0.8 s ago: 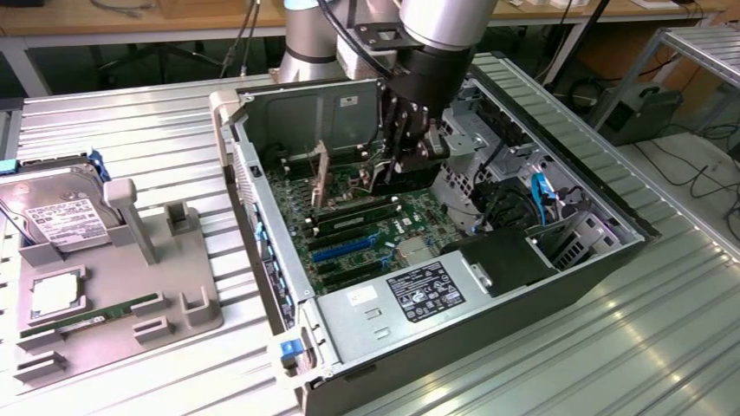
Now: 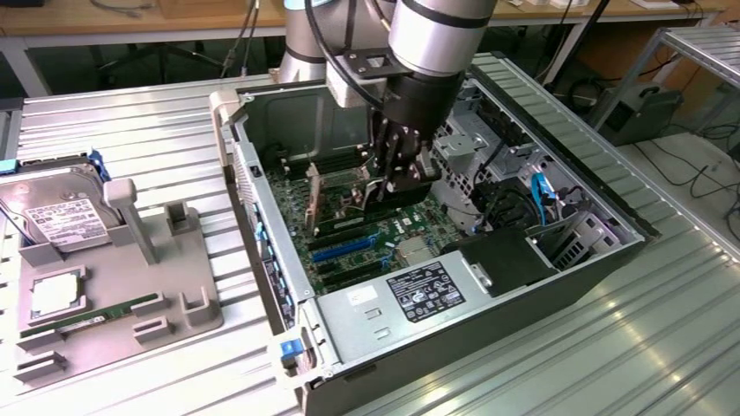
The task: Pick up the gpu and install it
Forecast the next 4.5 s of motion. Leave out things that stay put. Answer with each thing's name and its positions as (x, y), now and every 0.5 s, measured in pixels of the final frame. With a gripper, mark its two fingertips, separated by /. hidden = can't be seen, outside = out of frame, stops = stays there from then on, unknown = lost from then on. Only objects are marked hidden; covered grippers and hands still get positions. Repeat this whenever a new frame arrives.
graphics card with metal bracket: (370, 198) (365, 202) (360, 206) (354, 211) (349, 215) (345, 220) (341, 225) (338, 229) (337, 234) (336, 237)
gripper: (381, 187)/(386, 197) (374, 196)/(380, 206) (367, 203)/(372, 213) (357, 205)/(362, 215) (356, 209)/(361, 218) (355, 213)/(360, 223) (350, 218)/(355, 228) (349, 222)/(354, 232) stops

